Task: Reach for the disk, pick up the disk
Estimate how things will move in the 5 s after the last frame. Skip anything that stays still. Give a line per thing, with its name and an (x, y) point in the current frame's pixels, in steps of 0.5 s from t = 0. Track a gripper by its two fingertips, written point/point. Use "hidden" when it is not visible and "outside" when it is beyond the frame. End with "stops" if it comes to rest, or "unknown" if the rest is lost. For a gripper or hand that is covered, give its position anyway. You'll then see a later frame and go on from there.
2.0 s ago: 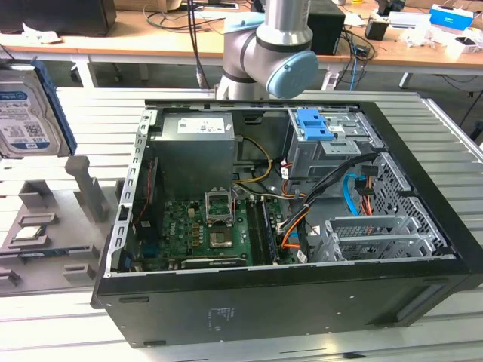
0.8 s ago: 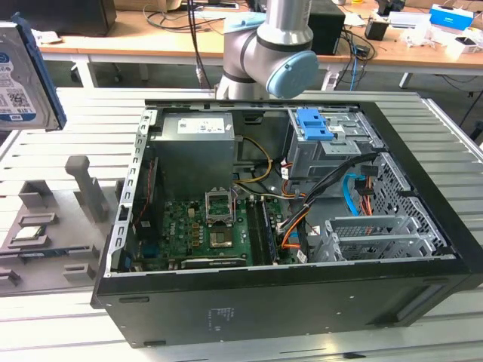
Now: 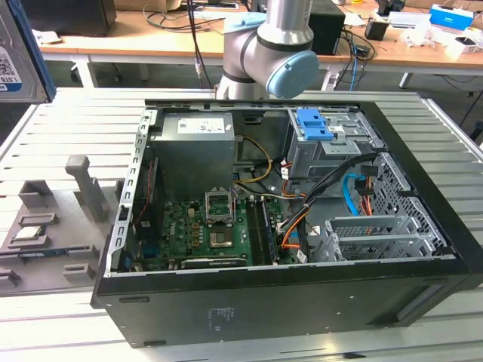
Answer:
hard disk in blue caddy: (0, 47) (0, 46) (3, 45) (12, 45) (32, 45) (45, 45) (62, 45) (79, 46) (100, 46) (122, 46) (145, 46)
gripper: outside outside outside outside outside (5, 18)/outside (23, 19)/(14, 27) (40, 19)/(32, 27) (68, 20)/(62, 28) (91, 20)/(87, 28) (115, 20)/(111, 28)

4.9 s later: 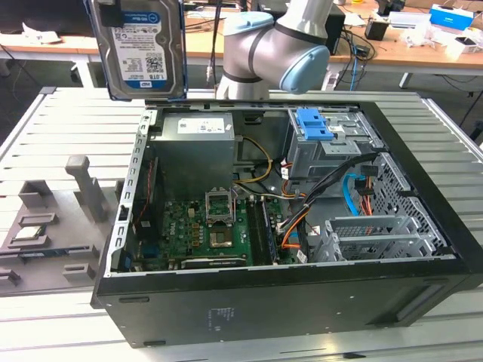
hard disk in blue caddy: (142, 46) (156, 46) (171, 46) (185, 46) (199, 46) (209, 48) (217, 52) (223, 54) (228, 57) (233, 61) (238, 66)
gripper: (112, 20)/(109, 28) (129, 20)/(126, 29) (146, 21)/(144, 29) (159, 21)/(158, 29) (172, 21)/(171, 29) (182, 22)/(182, 30) (189, 27)/(189, 35) (196, 30)/(196, 38) (201, 33)/(202, 41) (207, 40)/(209, 48) (212, 45)/(214, 53)

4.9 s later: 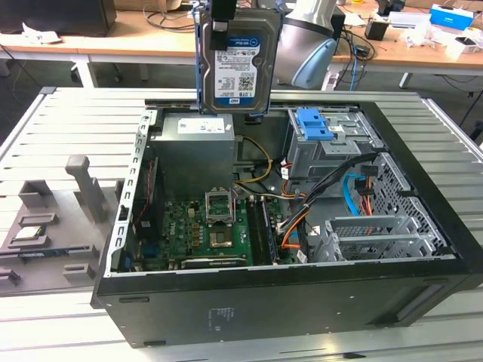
hard disk in blue caddy: (237, 66) (241, 68) (243, 71) (244, 73) (245, 76) (246, 79) (247, 82) (247, 84) (248, 86) (248, 89) (250, 91)
gripper: (211, 44)/(213, 52) (216, 47)/(218, 55) (217, 50)/(219, 59) (218, 54)/(220, 63) (218, 57)/(220, 67) (219, 60)/(221, 70) (219, 61)/(221, 71) (219, 59)/(221, 70) (220, 63)/(222, 75) (220, 67)/(222, 79) (220, 70)/(222, 82)

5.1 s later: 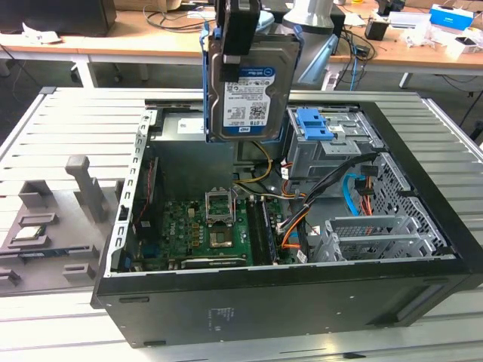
hard disk in blue caddy: (250, 92) (251, 98) (252, 104) (254, 111) (254, 115) (255, 121) (256, 128) (258, 136) (259, 142) (261, 149) (263, 156)
gripper: (220, 71)/(222, 83) (221, 76)/(223, 88) (221, 82)/(223, 96) (222, 88)/(224, 103) (222, 92)/(224, 107) (222, 99)/(225, 115) (223, 105)/(225, 122) (223, 112)/(226, 129) (224, 118)/(227, 136) (224, 124)/(227, 143) (225, 130)/(228, 150)

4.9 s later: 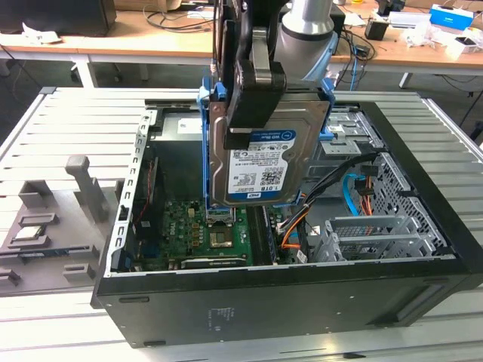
hard disk in blue caddy: (263, 155) (265, 164) (267, 173) (269, 181) (274, 186) (286, 191) (308, 190) (329, 190) (349, 188) (367, 187) (379, 186)
gripper: (225, 129)/(228, 149) (225, 135)/(228, 155) (226, 142)/(229, 163) (227, 155)/(230, 178) (228, 164)/(231, 188) (245, 163)/(250, 188) (270, 163)/(276, 187) (288, 163)/(295, 187) (301, 163)/(310, 186) (326, 162)/(336, 186) (340, 162)/(351, 185)

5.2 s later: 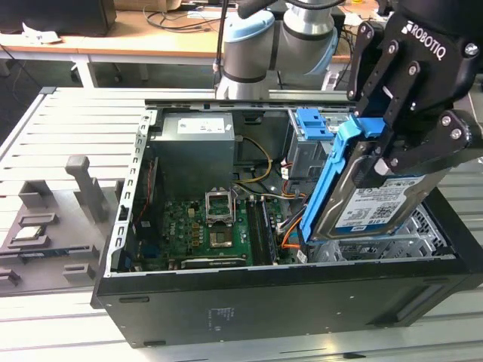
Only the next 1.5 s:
hard disk in blue caddy: (383, 186) (404, 185) (416, 183) (422, 179)
gripper: (347, 162)/(359, 185) (367, 162)/(379, 185) (379, 160)/(392, 183) (384, 157)/(397, 179)

